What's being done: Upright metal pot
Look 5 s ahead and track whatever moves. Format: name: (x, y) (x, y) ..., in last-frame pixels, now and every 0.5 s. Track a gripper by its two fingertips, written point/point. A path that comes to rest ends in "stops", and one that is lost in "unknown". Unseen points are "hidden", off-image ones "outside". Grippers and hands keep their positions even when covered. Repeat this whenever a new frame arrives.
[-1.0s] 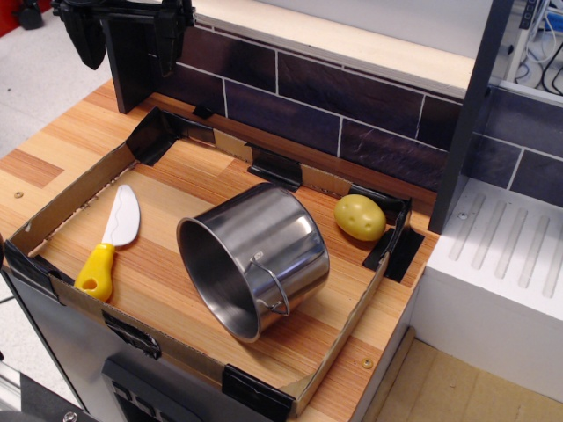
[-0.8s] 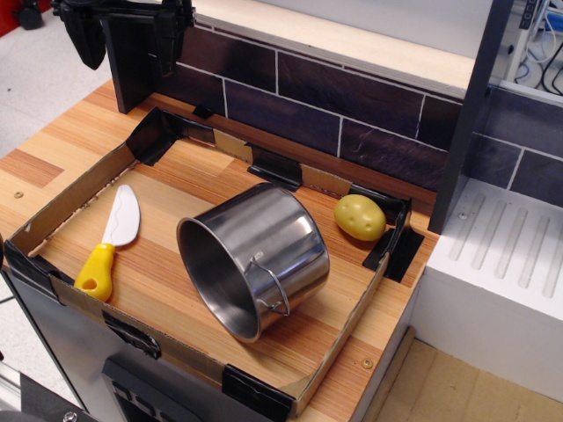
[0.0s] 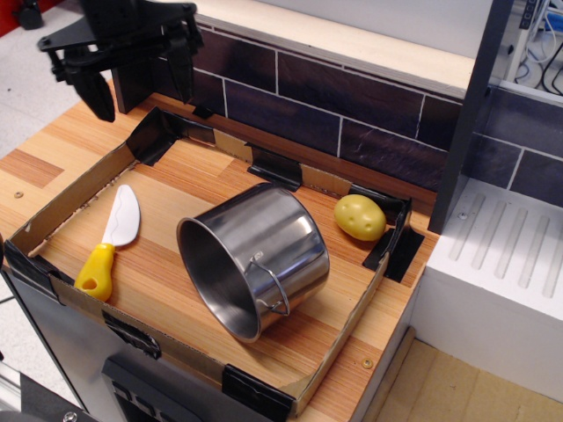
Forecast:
stainless steel pot: (253, 259) (253, 259) (253, 259) (253, 259) (253, 259) (253, 258) (251, 254) (225, 252) (183, 239) (182, 233) (179, 229)
black robot gripper: (109, 120)/(187, 102) (105, 173)/(192, 147) (145, 253)/(237, 225) (173, 272)/(262, 238) (201, 280)/(286, 245) (220, 310)/(300, 285) (240, 309)/(289, 297) (220, 303)/(268, 292) (193, 278)/(242, 272) (209, 263)/(257, 262) (223, 255)/(265, 259)

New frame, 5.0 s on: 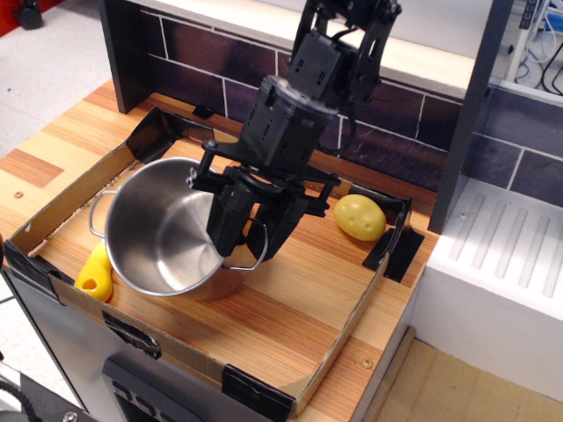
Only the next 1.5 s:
stainless steel pot: (179, 229) (175, 244) stops
black robot gripper: (223, 255)/(265, 259) (200, 244)/(270, 248) (206, 229)/(285, 229) (177, 170)/(278, 156)

